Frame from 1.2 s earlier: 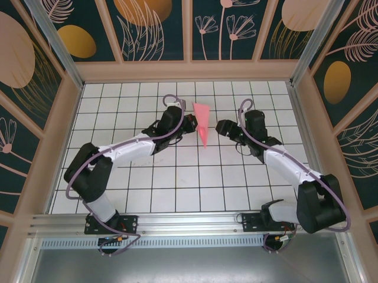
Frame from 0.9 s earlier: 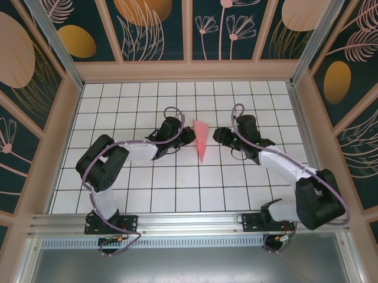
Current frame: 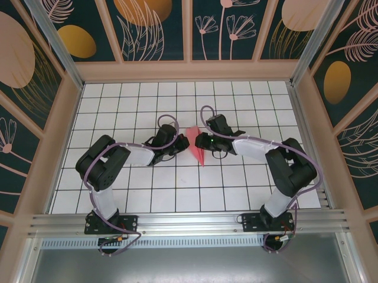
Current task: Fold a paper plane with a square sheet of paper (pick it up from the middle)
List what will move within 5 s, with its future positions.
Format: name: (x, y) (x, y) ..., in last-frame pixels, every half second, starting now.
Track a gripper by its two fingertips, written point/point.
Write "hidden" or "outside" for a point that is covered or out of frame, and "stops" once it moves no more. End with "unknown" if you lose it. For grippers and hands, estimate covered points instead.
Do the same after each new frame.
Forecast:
robot's left gripper: (188, 142)/(188, 142) (187, 143)/(187, 143) (187, 144)/(187, 144) (187, 144)/(187, 144) (187, 143)/(187, 143) (187, 143)/(187, 143) (187, 144)/(187, 144) (188, 144)/(188, 144) (188, 144)/(188, 144) (185, 145)/(188, 144) (168, 141)/(180, 135)
robot's right gripper: (197, 143)/(203, 144) (197, 142)/(204, 143) (197, 144)/(204, 145) (200, 147)/(205, 148) (199, 150)/(203, 151) (197, 152)/(203, 152) (196, 156)/(201, 156) (197, 154)/(203, 155) (199, 151)/(202, 151) (200, 151)/(201, 151) (206, 150)/(207, 150)

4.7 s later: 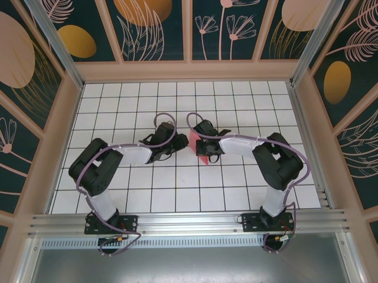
pink paper plane: (200, 144) (203, 144) (206, 136) (214, 119) (218, 114) stops
robot's left gripper: (178, 144)/(185, 140) (165, 141)/(179, 135) (156, 140)/(173, 132) (149, 142)/(167, 133) (149, 142)/(167, 134) (149, 138)/(167, 130) (120, 121)/(139, 111) (88, 141)/(108, 130) (97, 135)/(118, 129) (99, 132)/(120, 128) (99, 130)/(120, 125)
robot's right gripper: (203, 150)/(204, 150) (206, 150)/(208, 150) (205, 144)/(206, 144) (220, 121)/(220, 121) (221, 119)/(222, 119) (217, 111)/(224, 113) (244, 89)/(264, 98) (272, 133)/(291, 144) (261, 128)/(281, 135) (258, 127)/(278, 132) (256, 125)/(276, 129)

